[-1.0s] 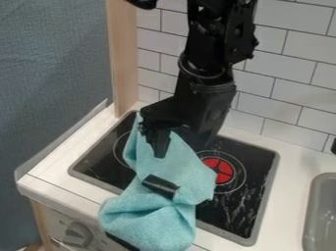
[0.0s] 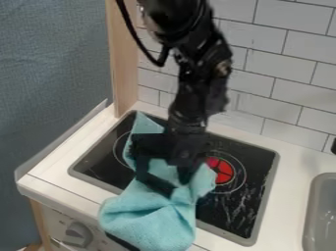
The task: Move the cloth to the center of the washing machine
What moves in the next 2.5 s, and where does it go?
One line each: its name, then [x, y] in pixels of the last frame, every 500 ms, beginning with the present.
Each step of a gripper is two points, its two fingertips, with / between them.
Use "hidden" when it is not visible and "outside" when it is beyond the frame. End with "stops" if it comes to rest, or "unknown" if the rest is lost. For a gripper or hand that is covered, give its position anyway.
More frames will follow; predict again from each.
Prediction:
turquoise cloth: [158, 192] [158, 195] [163, 189] [168, 169] [170, 156] [171, 148]
black robot gripper: [141, 180]/[184, 183] [141, 186]/[181, 186] [148, 176]/[187, 174] [155, 158]/[192, 156] [155, 147]/[192, 146] [154, 140]/[192, 139]

